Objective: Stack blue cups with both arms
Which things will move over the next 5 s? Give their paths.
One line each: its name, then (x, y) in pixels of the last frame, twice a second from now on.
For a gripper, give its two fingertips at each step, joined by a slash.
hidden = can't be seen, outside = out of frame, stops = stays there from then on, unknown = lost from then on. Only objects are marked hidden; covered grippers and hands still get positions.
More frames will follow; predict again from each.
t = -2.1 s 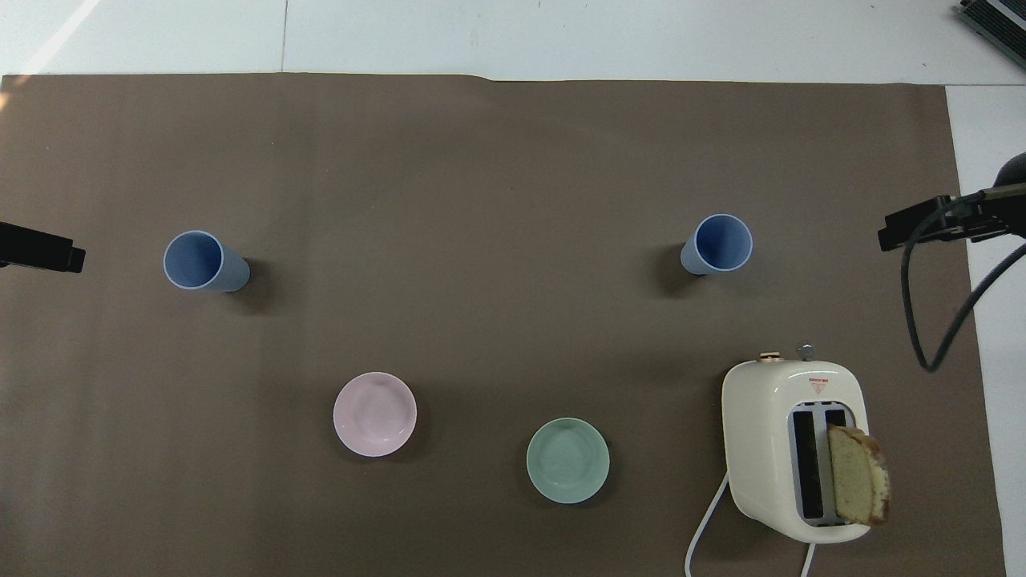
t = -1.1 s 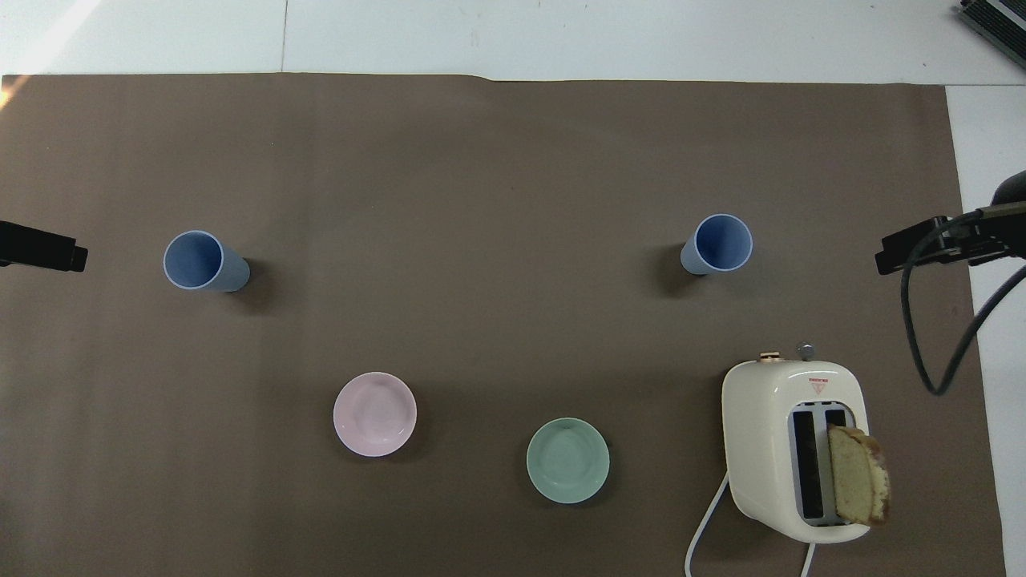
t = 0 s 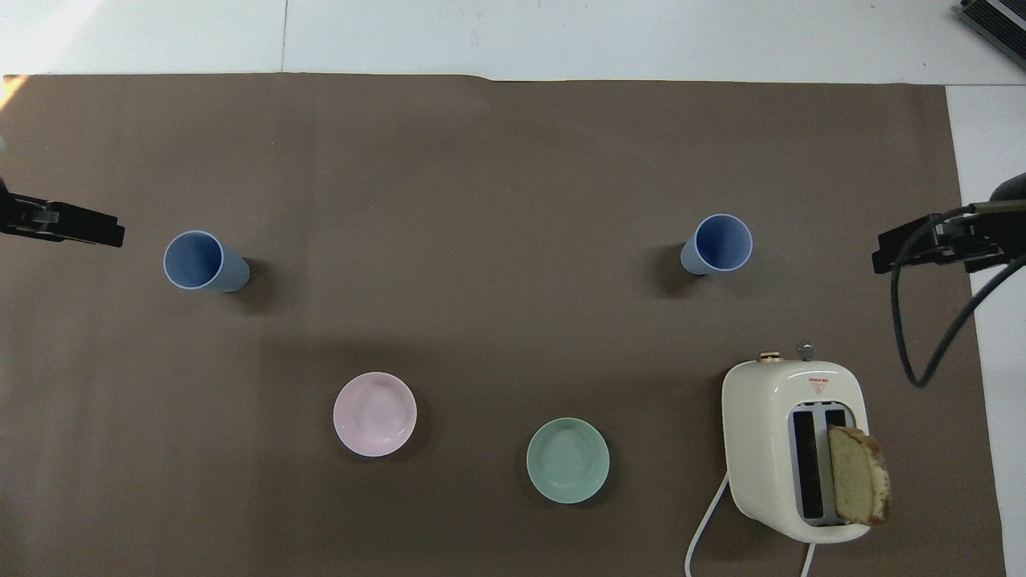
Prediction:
blue cup: (205, 263) (205, 263) (205, 263) (206, 263) (241, 265) (385, 287) (431, 313) (457, 338) stops
left gripper: (125, 229)/(122, 245) (167, 252)/(164, 266) (191, 249)/(189, 266) (190, 253)/(188, 266) (221, 249)/(220, 266) (381, 273)/(379, 285) (436, 297)/(433, 308) (454, 301)/(453, 317) (379, 264)/(379, 283) (265, 251)/(265, 271) (181, 247)/(181, 265)
right gripper: (872, 253)/(875, 271) (866, 244)/(869, 263) (869, 244)/(872, 261) (869, 244)/(872, 261) (868, 243)/(871, 261) (862, 242)/(866, 259) (855, 236)/(858, 254) (818, 234)/(821, 251) (794, 244)/(795, 262) (774, 240)/(776, 257) (756, 236)/(757, 253)

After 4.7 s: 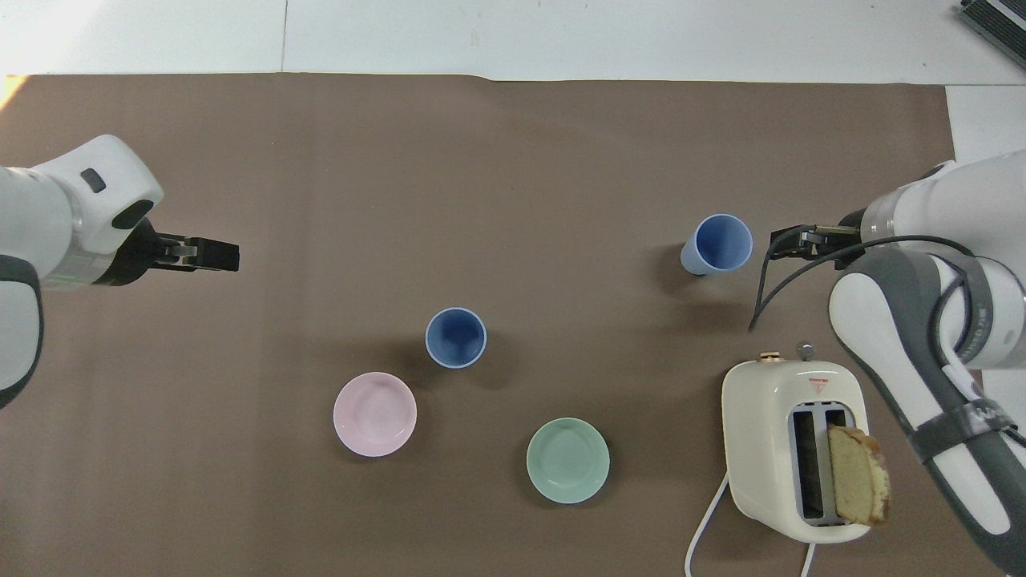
blue cup: (717, 245) (717, 245) (713, 242) (690, 223) (630, 239) (515, 292) (451, 327) (447, 326) (450, 324) (453, 331) (457, 337)
left gripper: (239, 248)/(239, 268) (145, 246)/(144, 263) (65, 241)/(63, 258) (59, 228)/(55, 245) (73, 232)/(68, 250) (84, 234)/(79, 252) stops
right gripper: (769, 239)/(771, 256) (747, 234)/(749, 250) (725, 228)/(727, 242) (708, 208)/(710, 223) (636, 223)/(638, 237) (505, 282)/(507, 297) (438, 320)/(440, 335) (431, 320)/(434, 334) (432, 317)/(435, 332) (426, 316)/(429, 333) (453, 288)/(454, 308)

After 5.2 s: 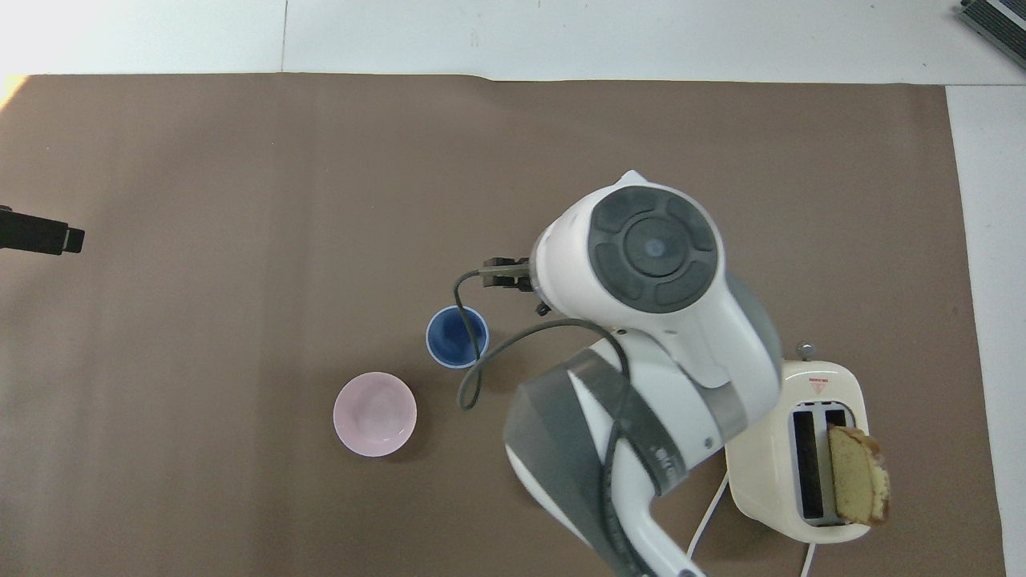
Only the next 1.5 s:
right gripper: (484, 264)/(486, 284) (705, 239)/(708, 260) (841, 270)/(845, 289) (864, 263)/(867, 282)

